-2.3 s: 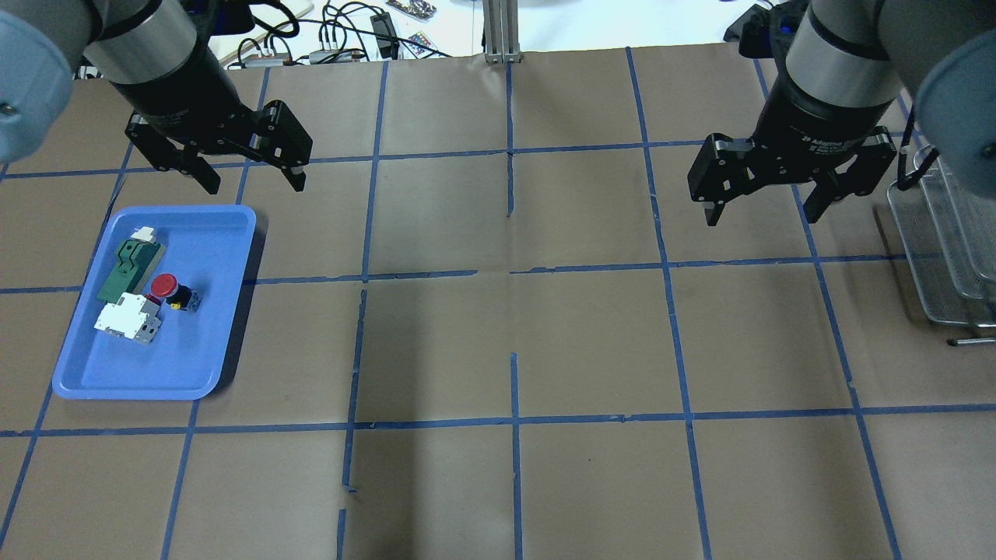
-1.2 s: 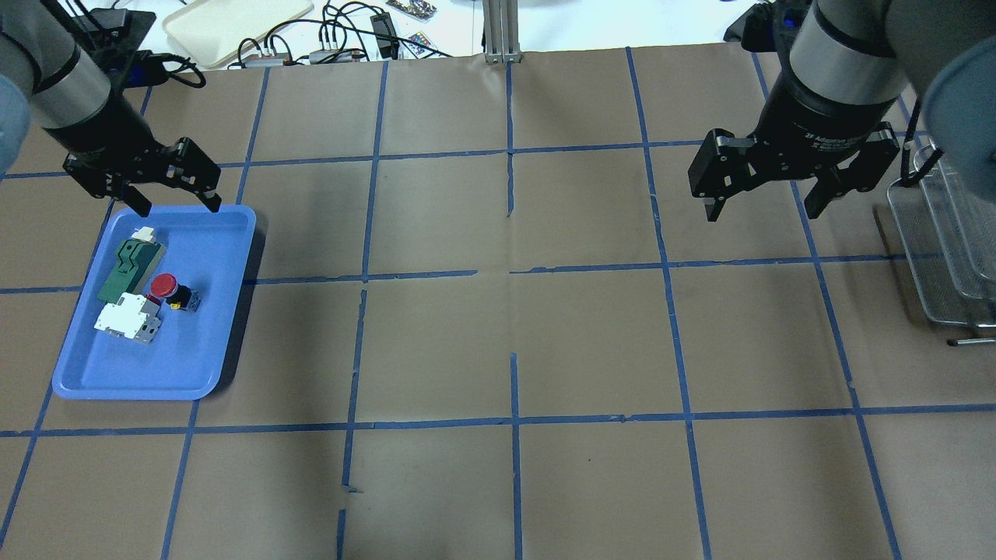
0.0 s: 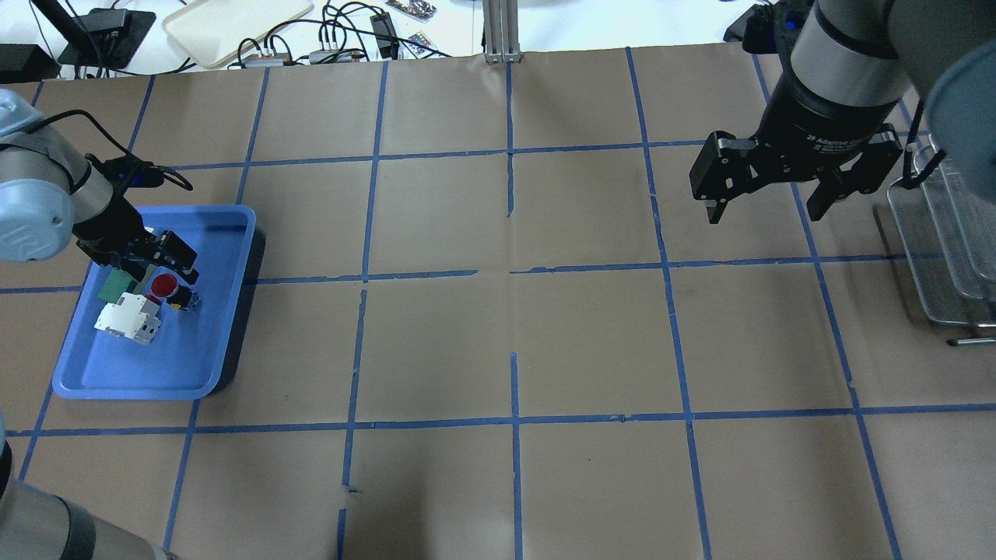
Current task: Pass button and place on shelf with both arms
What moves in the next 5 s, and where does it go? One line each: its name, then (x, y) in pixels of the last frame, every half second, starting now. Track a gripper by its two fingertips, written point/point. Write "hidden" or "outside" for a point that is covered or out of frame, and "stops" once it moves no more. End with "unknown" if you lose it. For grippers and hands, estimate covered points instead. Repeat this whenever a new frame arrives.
red push button: (173, 291) (173, 291) (173, 291) (173, 291) (173, 291) (169, 285) (226, 265) (322, 228) (424, 180) (479, 154) (533, 129)
robot's left gripper: (145, 279)/(193, 279) (158, 291)/(197, 291) (160, 291)/(191, 291) (158, 287)/(188, 288) (159, 284)/(184, 285) (156, 278)/(179, 279) (187, 266)/(207, 263) (298, 223)/(313, 208) (413, 162)/(422, 138) (493, 125)/(501, 96) (515, 115)/(524, 85)
robot's right gripper: (718, 213)/(812, 210) (719, 215)/(814, 212) (719, 213)/(814, 210) (718, 211)/(812, 208) (717, 214)/(812, 212) (716, 208)/(810, 212) (687, 195)/(773, 220) (632, 172)/(701, 220) (647, 117)/(697, 188) (647, 89)/(681, 174) (629, 57)/(653, 151)

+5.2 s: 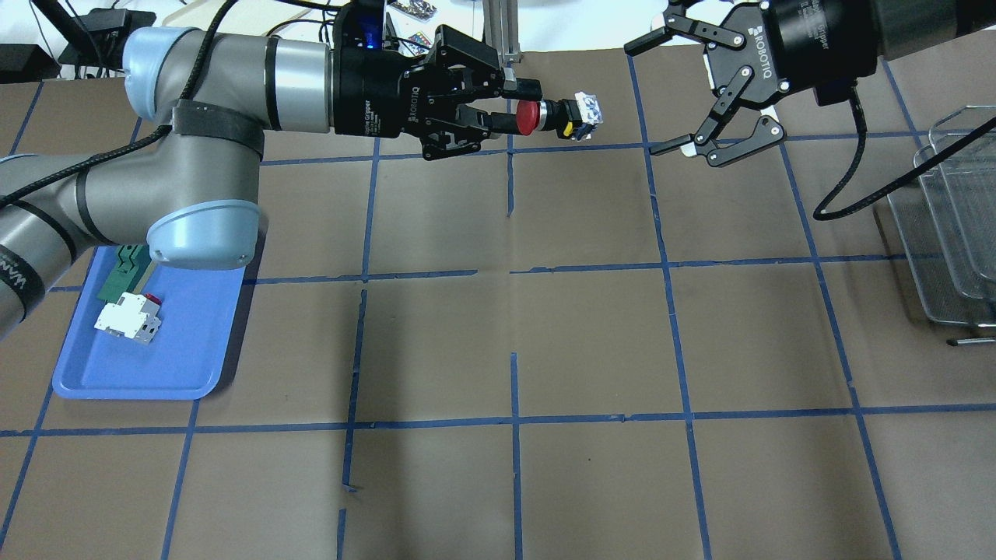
red push button: (559, 117) (564, 113) (568, 111) (570, 112) (570, 114) (570, 114) (570, 114) (572, 114) (594, 114) (664, 131) (738, 160)
robot's left gripper: (517, 115)/(526, 86) (522, 112)/(531, 81) (526, 110)/(535, 78) (527, 111)/(537, 80) (527, 112)/(537, 81) (527, 112)/(537, 81) (527, 114)/(537, 82) (527, 114)/(537, 82) (511, 126)/(531, 54) (478, 112)/(509, 45) (427, 127)/(471, 71)
robot's right gripper: (625, 57)/(647, 151) (620, 69)/(639, 158) (610, 59)/(623, 146) (587, 67)/(599, 151) (578, 76)/(590, 157) (575, 86)/(585, 154) (570, 105)/(575, 141) (571, 104)/(576, 140) (577, 99)/(582, 135) (667, 110)/(679, 144) (812, 137)/(834, 163)

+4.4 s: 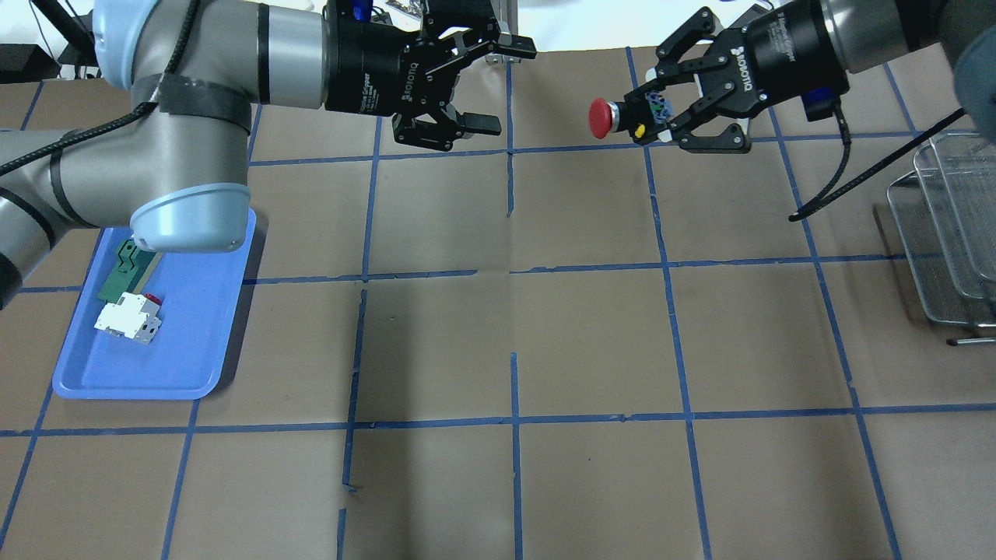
red push button: (629, 117) (738, 160) hidden hidden hidden hidden hidden hidden hidden hidden hidden
robot's left gripper: (490, 117)/(517, 47) (444, 123)/(484, 63) (364, 132)/(424, 92) (274, 170)/(347, 161) (228, 177)/(301, 173) (224, 195)/(297, 191) (202, 194)/(277, 196) (200, 186)/(276, 188) (199, 183)/(276, 183) stops
robot's right gripper: (633, 99)/(641, 135) (765, 133)/(787, 160) (914, 149)/(938, 173) outside outside outside outside outside (879, 115)/(975, 111) (709, 196)/(802, 197) (688, 241)/(781, 245)

